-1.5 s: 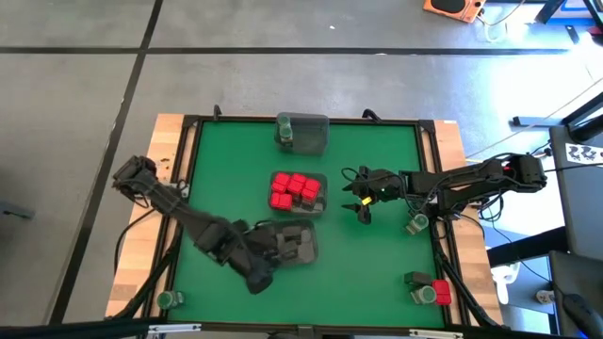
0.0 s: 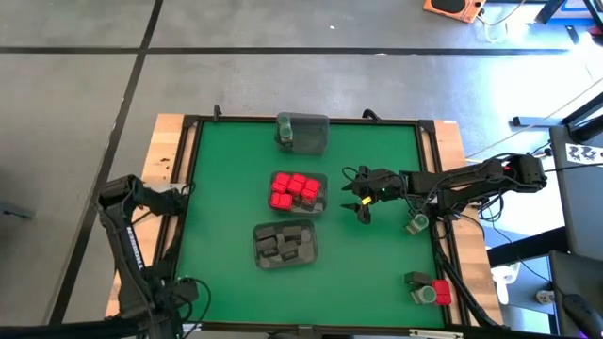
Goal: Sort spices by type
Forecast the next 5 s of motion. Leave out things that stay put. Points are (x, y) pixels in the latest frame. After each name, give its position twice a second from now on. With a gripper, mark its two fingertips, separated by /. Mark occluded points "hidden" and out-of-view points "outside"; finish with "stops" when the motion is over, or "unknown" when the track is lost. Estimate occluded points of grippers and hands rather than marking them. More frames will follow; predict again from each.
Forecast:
robot's left gripper: (165, 294)/(169, 312) (164, 292)/(167, 309) (167, 294)/(172, 306) (202, 269)/(209, 281) (242, 216)/(248, 228) (270, 159)/(274, 171) (292, 118)/(295, 130) (300, 118)/(302, 128) (298, 126)/(299, 137) (301, 124)/(303, 139) (307, 116)/(309, 132)

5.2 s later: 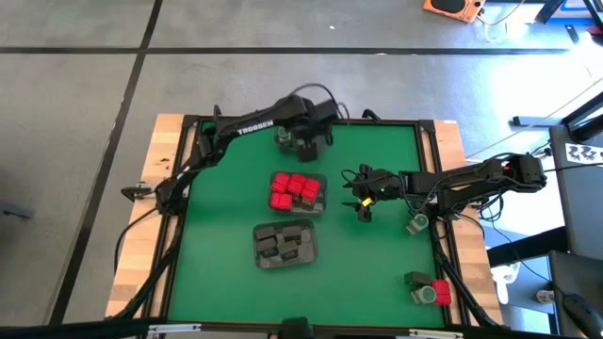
green-lidded spice jar: (416, 224) hidden hidden hidden hidden hidden hidden (390, 214) (365, 184) (342, 155) (320, 127)
robot's left gripper: (307, 128)/(309, 144) (300, 172)/(301, 188) (292, 202)/(294, 219) (301, 217)/(302, 234) (302, 217)/(303, 234) (303, 216)/(304, 233) (303, 214)/(304, 231) (301, 213)/(301, 231) (281, 193)/(283, 211) (270, 183)/(273, 198) (258, 176)/(261, 187)
robot's right gripper: (342, 202)/(343, 186) (342, 202)/(343, 187) (359, 207)/(360, 190) (401, 226)/(403, 209) (420, 228)/(422, 212) (414, 235)/(416, 221) (412, 234)/(414, 221) (391, 221)/(393, 207) (368, 187)/(371, 174) (348, 157)/(351, 144) (329, 132)/(331, 120)

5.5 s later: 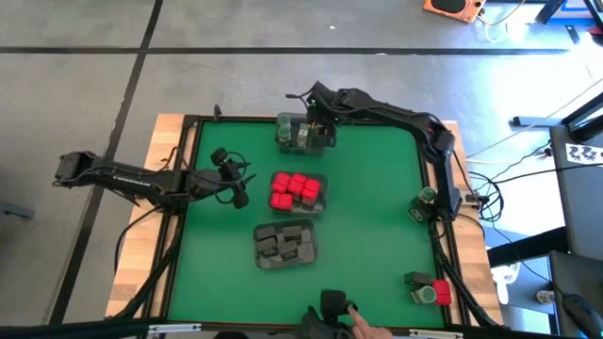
robot's right gripper: (323, 129)/(325, 118) (321, 131)/(323, 117) (330, 135)/(333, 116) (352, 169)/(356, 148) (383, 186)/(389, 166) (411, 198)/(417, 179) (420, 198)/(426, 179) (428, 202)/(434, 186) (428, 200)/(432, 187) (424, 197)/(431, 179) (421, 196)/(427, 180)

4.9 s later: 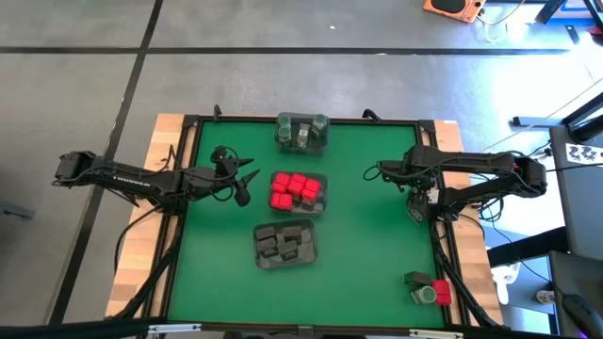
green-lidded spice jar: hidden hidden hidden (374, 166) (341, 151) (334, 146) (326, 141) (320, 137) stops
robot's right gripper: (421, 196)/(427, 179) (420, 194)/(425, 179) (415, 191)/(419, 179) (383, 169)/(389, 157) (351, 149)/(354, 137) (330, 135)/(331, 122) (331, 137)/(332, 125) (328, 140)/(330, 129) (326, 142)/(328, 128) (327, 143)/(328, 128) (330, 163)/(331, 148)

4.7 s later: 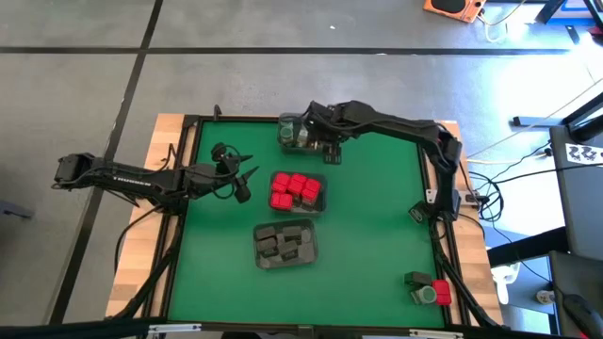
black spice tin: (417, 281) (417, 281) (417, 281) (417, 281) hidden hidden hidden hidden (349, 248) (325, 243) (322, 242)
robot's left gripper: (254, 157)/(259, 166) (259, 164)/(263, 175) (272, 191)/(274, 202) (294, 220)/(294, 232) (303, 233)/(304, 245) (304, 235)/(305, 247) (304, 235)/(305, 247) (304, 235)/(305, 247) (298, 236)/(299, 248) (281, 229)/(282, 241) (279, 230)/(280, 242)
robot's right gripper: (328, 147)/(329, 132) (334, 173)/(335, 157) (351, 197)/(352, 180) (383, 236)/(385, 219) (406, 273)/(409, 256) (412, 282)/(415, 265) (416, 279)/(419, 265) (402, 272)/(403, 264) (353, 254)/(352, 245) (326, 245)/(322, 238) (317, 239)/(312, 236)

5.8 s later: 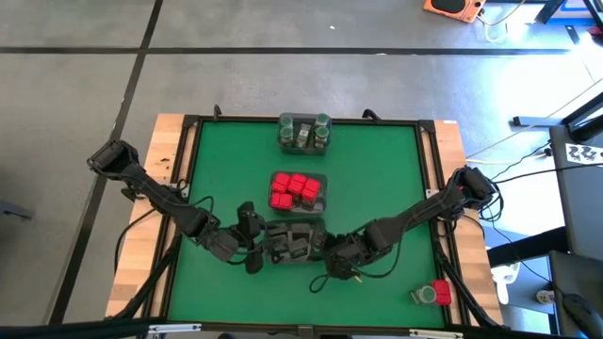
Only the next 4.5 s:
robot's right gripper: (326, 248)/(320, 244) (324, 235)/(318, 230) (329, 242)/(318, 229) (375, 264)/(370, 246) (389, 248)/(389, 229) (411, 212)/(420, 198) (415, 210)/(426, 198) (404, 217)/(415, 205) (417, 224)/(428, 212) (418, 220)/(426, 208)

